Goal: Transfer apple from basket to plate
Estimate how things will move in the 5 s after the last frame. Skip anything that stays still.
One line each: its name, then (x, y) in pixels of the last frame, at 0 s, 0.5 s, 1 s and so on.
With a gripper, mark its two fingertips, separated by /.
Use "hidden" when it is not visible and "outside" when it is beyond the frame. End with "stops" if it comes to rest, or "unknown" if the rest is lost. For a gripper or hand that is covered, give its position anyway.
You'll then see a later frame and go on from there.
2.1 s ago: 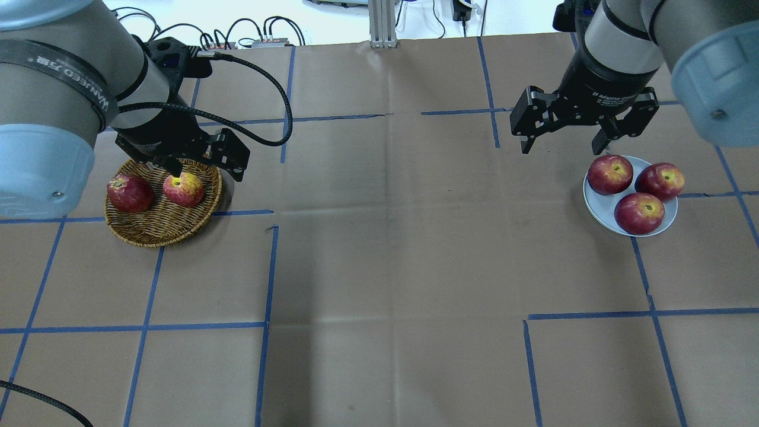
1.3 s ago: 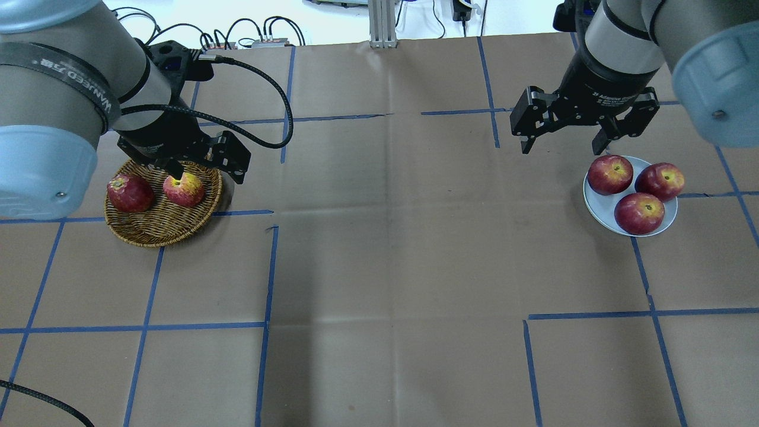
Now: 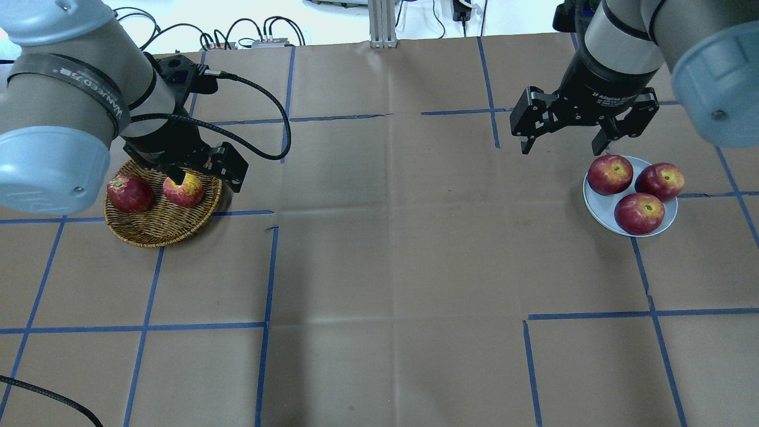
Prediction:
red-yellow apple: (184, 190) (184, 190) (184, 190) (184, 190) (184, 190) (183, 189) (184, 183) (208, 174) (277, 177) (337, 184) (379, 199)
robot's left gripper: (184, 178)/(236, 184) (167, 176)/(211, 186) (147, 175)/(184, 189) (153, 180)/(186, 194) (160, 187)/(191, 200) (167, 191)/(195, 203) (174, 189)/(194, 197) (189, 168)/(209, 174) (255, 164)/(280, 168) (330, 189)/(357, 190) (365, 202)/(390, 203)

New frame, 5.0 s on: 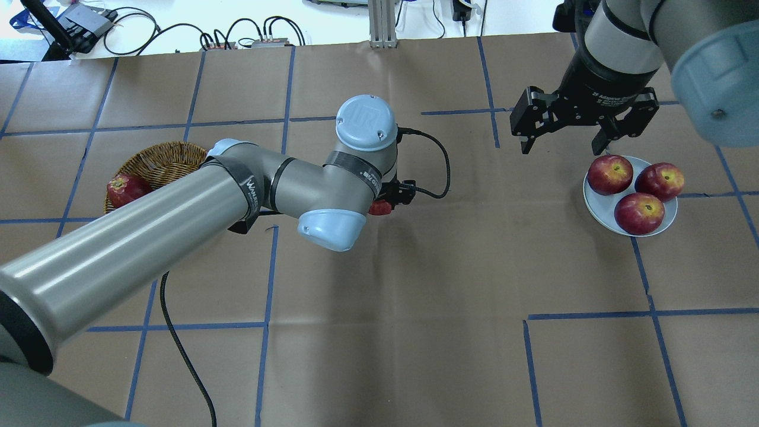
robot's left gripper: (366, 202)/(390, 203) (375, 209)/(399, 210) (372, 210)/(405, 212) (366, 201)/(408, 203) (330, 172)/(379, 177) (237, 158)/(293, 166) (180, 181)/(242, 188) (179, 188)/(241, 195) stops
robot's right gripper: (527, 148)/(592, 149) (527, 148)/(592, 149) (527, 148)/(592, 149) (527, 148)/(592, 149) (527, 147)/(592, 149) (527, 148)/(593, 150) (522, 150)/(587, 152) (441, 149)/(498, 153) (375, 170)/(424, 176) (368, 187)/(411, 190) (366, 198)/(407, 200)

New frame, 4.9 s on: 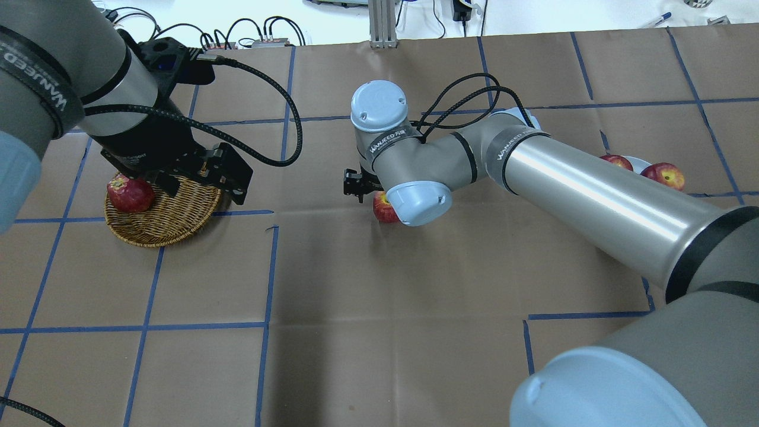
red-yellow apple: (389, 205) (389, 202) (415, 187) (495, 149) (603, 130) (660, 138) (662, 152) (654, 166) (651, 174) stops
robot's right gripper: (365, 196)/(407, 198) (369, 203)/(409, 204) (382, 188)/(407, 189) (458, 147)/(487, 147) (590, 128)/(620, 124) (649, 141)/(676, 136) (642, 159)/(667, 153) (636, 172)/(660, 165) (635, 173)/(664, 166) (639, 159)/(682, 147) (617, 133)/(666, 122)

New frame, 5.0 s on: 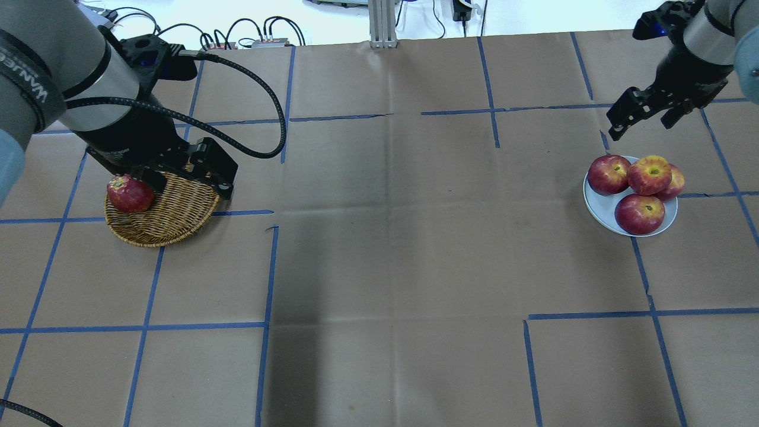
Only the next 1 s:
robot's right gripper: (614, 134)/(664, 123) (540, 150)/(599, 144) (521, 158)/(582, 153)

